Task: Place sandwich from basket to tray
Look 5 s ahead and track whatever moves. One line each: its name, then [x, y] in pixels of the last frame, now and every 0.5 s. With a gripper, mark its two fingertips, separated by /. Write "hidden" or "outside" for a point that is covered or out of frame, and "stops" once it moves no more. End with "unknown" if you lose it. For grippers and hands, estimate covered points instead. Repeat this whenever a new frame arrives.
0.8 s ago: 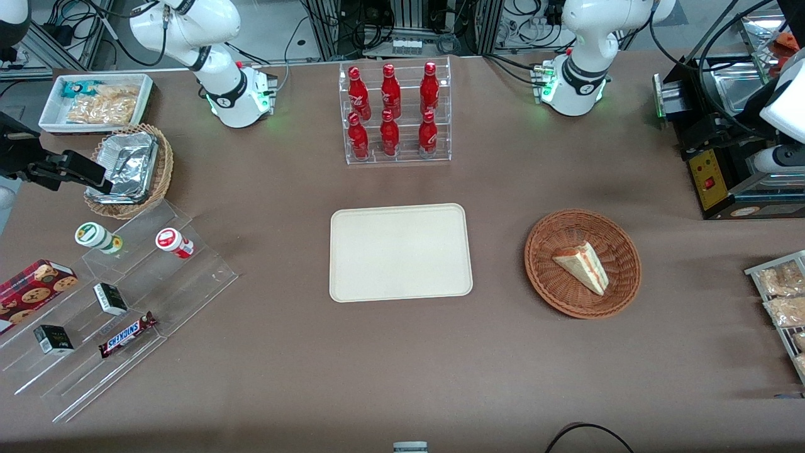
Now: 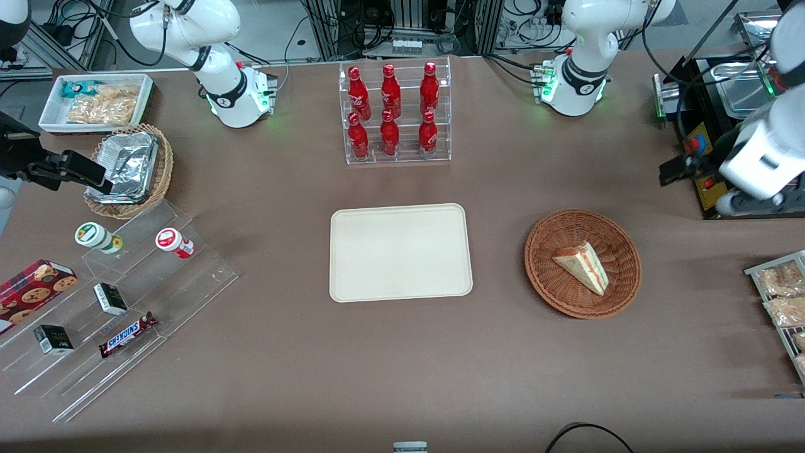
triangular sandwich: [582, 267] [583, 267] [583, 268] [584, 268] [586, 265] [588, 261] [568, 257] [481, 255] [408, 255] [395, 254] [391, 251]
gripper: [662, 184]/[711, 180] [615, 238]/[651, 222] [585, 258]/[611, 235] [569, 265]/[592, 244] [569, 266]/[588, 246] [582, 259]/[587, 254] [563, 241]/[569, 238] [438, 229]/[444, 227] [404, 232]/[409, 232] [390, 232]/[395, 232] [379, 234]/[404, 234]

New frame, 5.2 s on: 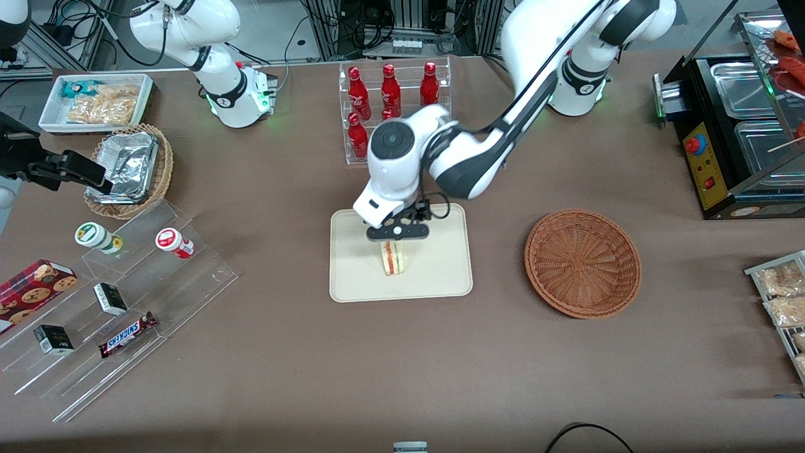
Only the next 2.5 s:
gripper: [380, 227]/[416, 224] [473, 213]/[516, 197] [602, 184]/[650, 167] [645, 145]/[697, 137] [667, 153]/[721, 151] [678, 167]/[732, 165]

